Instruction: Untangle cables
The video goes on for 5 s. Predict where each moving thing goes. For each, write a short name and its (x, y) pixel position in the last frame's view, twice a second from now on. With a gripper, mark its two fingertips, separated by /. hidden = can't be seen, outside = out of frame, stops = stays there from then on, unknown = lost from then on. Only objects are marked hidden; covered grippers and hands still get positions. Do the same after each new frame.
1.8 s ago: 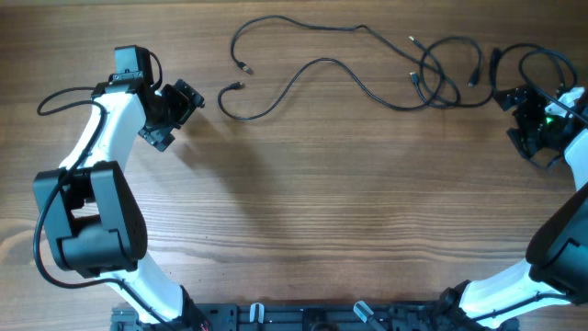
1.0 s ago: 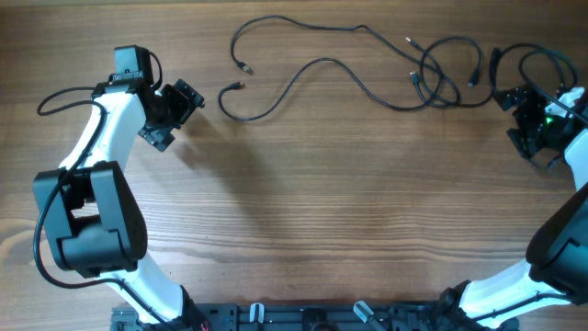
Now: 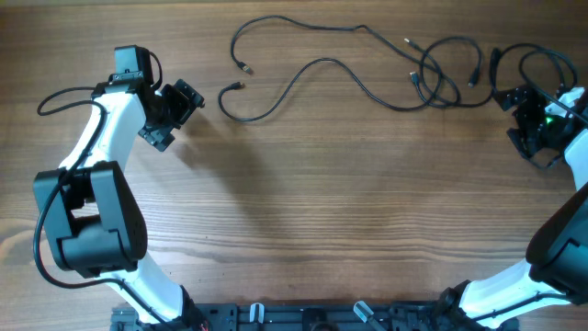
robot's right gripper: (496, 96)/(509, 130) (496, 96)/(509, 130) (515, 54)/(541, 85) (483, 56)/(525, 69) (476, 132)/(522, 130) (454, 174)/(516, 156) (436, 163)/(484, 163) (425, 169)/(475, 167) stops

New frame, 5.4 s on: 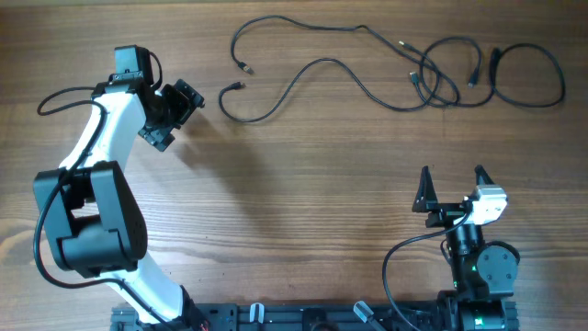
robot's left gripper: (175, 136)/(201, 104) (175, 136)/(201, 104) (175, 136)/(201, 104) (175, 136)/(201, 104) (183, 135)/(209, 104) (231, 137)/(264, 114) (257, 134)/(296, 121) (264, 78)/(311, 93) (265, 103)/(306, 119) (242, 146)/(282, 151) (227, 176)/(265, 176)

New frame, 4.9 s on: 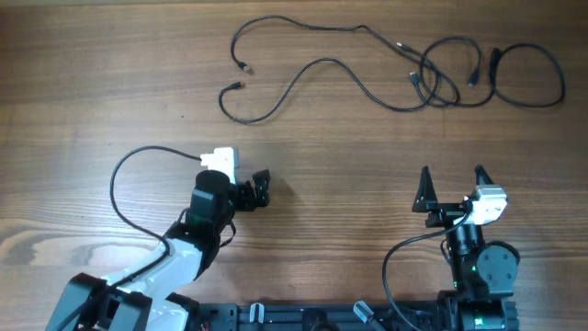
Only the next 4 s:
robot's left gripper: (228, 172)/(266, 173) (224, 184)/(262, 184) (218, 190)/(256, 189) (199, 201)/(237, 195) (185, 190)/(226, 188) (159, 178)/(204, 174) stops

